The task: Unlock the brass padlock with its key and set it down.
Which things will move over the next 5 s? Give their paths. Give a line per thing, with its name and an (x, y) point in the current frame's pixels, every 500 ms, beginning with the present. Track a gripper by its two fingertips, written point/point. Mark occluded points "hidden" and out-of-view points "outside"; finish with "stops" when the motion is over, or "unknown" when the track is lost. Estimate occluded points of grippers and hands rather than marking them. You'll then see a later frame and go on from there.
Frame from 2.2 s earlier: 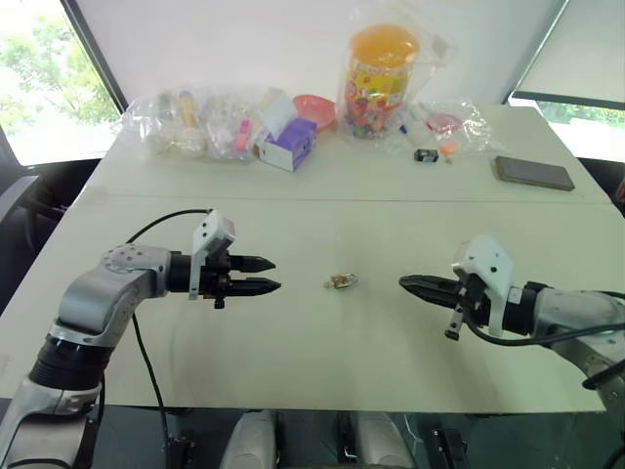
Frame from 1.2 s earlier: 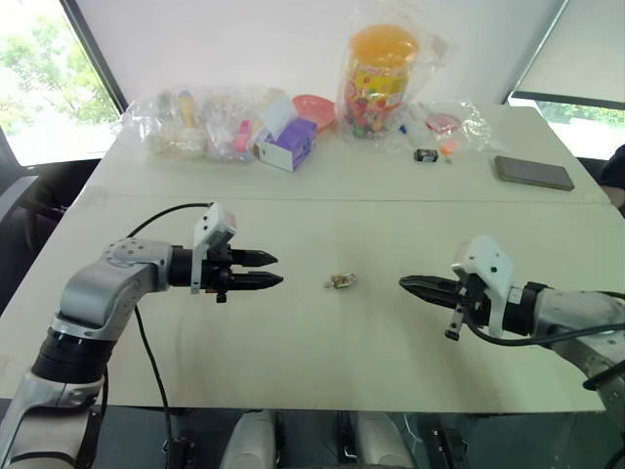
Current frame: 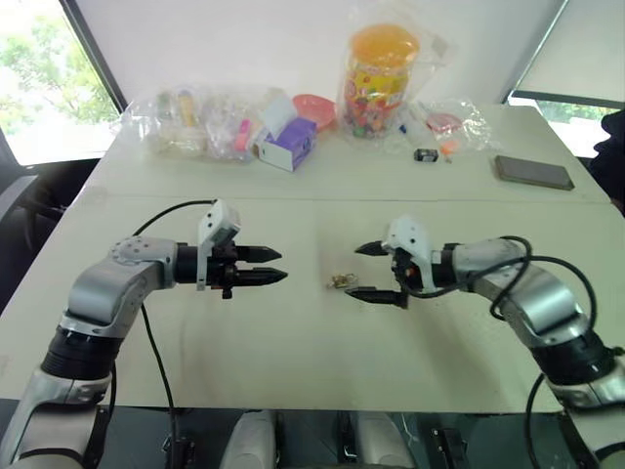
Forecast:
brass padlock: (344, 280) (339, 280) (335, 281) (338, 268) (342, 246) (338, 242) (337, 241) (338, 243) (339, 245) stops
small metal key: (328, 284) (324, 284) (319, 283) (321, 267) (324, 245) (320, 242) (319, 241) (320, 243) (320, 245) stops
left gripper: (282, 256)/(288, 275) (281, 257)/(287, 276) (280, 258)/(286, 277) (293, 251)/(299, 269) (313, 239)/(319, 254) (316, 239)/(323, 252) stops
right gripper: (355, 251)/(345, 291) (344, 259)/(338, 297) (332, 265)/(329, 293) (330, 259)/(330, 275) (333, 235)/(335, 254) (329, 230)/(332, 251) (328, 229)/(330, 251) (329, 231)/(332, 252) (329, 233)/(332, 255) stops

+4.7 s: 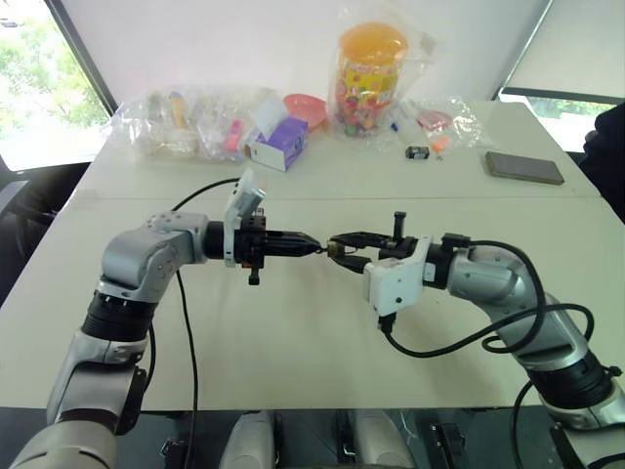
brass padlock: (340, 249) (340, 249) (342, 245) (344, 241) (347, 235) (343, 237) (339, 238) (333, 235) (327, 233) (328, 234) (331, 237)
small metal key: (320, 250) (320, 248) (322, 245) (324, 241) (327, 236) (321, 238) hidden hidden hidden hidden hidden
left gripper: (319, 243)/(321, 248) (319, 241)/(323, 252) (322, 239)/(325, 247) (325, 237)/(327, 242) (328, 231)/(330, 236) (322, 231)/(327, 239) (323, 232)/(328, 242) (322, 231)/(327, 239) (322, 230)/(325, 237) (324, 231)/(327, 237) (328, 234)/(331, 240)
right gripper: (329, 238)/(332, 259) (329, 237)/(332, 259) (332, 234)/(334, 255) (334, 231)/(335, 252) (336, 225)/(337, 245) (330, 228)/(332, 248) (334, 225)/(333, 250) (348, 216)/(340, 252) (362, 208)/(347, 254) (352, 213)/(343, 236) (338, 229)/(337, 233)

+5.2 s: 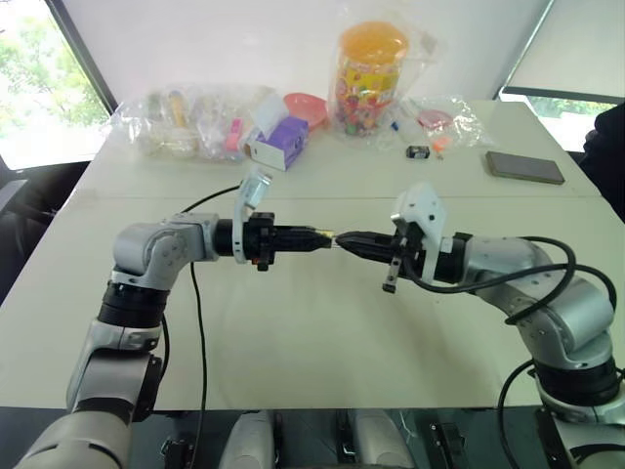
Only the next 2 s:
brass padlock: (332, 238) (333, 234) (337, 246) (341, 259) (343, 265)
left gripper: (329, 235)/(332, 241) (332, 230)/(335, 235) (335, 240)/(344, 248) (337, 254)/(355, 264) (327, 255)/(348, 270)
right gripper: (336, 236)/(335, 240) (347, 241)/(345, 246) (361, 262)/(359, 266) (376, 283)/(374, 286) (382, 290)/(380, 293)

